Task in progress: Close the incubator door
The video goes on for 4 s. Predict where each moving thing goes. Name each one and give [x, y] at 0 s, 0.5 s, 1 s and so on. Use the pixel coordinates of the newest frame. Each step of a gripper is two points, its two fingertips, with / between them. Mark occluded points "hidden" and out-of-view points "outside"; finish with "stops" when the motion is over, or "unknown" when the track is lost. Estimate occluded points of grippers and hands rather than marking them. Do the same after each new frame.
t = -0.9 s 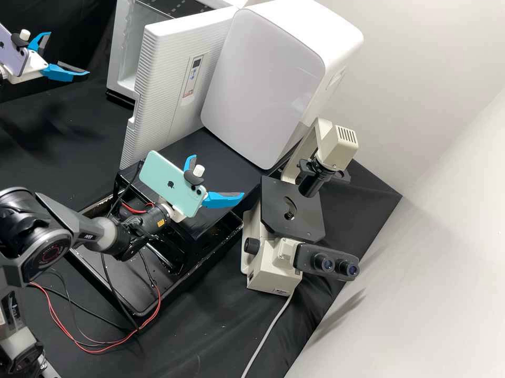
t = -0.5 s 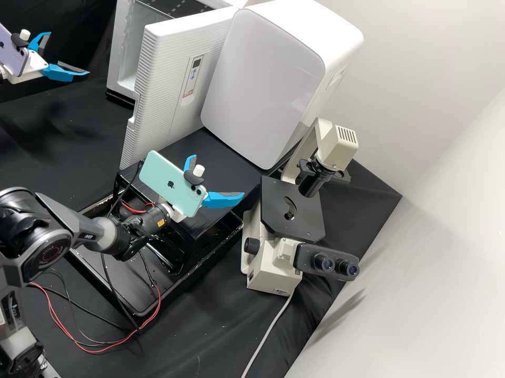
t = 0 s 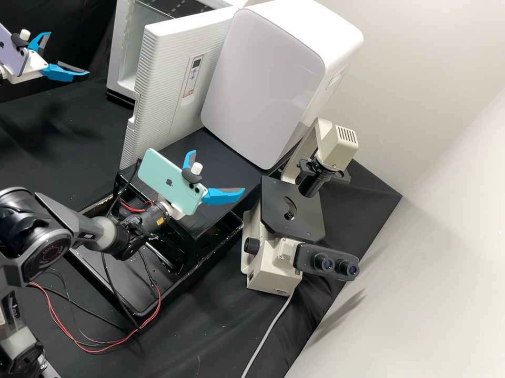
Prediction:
white ribbed incubator door: [178, 85] [178, 85] [178, 85] [178, 85] [177, 84] [169, 78] [160, 66] [162, 58] [164, 56]
robot's right gripper: [234, 180]/[212, 162] [243, 157]/[220, 140] [248, 117]/[222, 105] [240, 94]/[214, 86] [229, 76]/[203, 71] [227, 57]/[202, 54] [214, 37]/[189, 38] [221, 41]/[196, 42] [231, 63]/[179, 64]

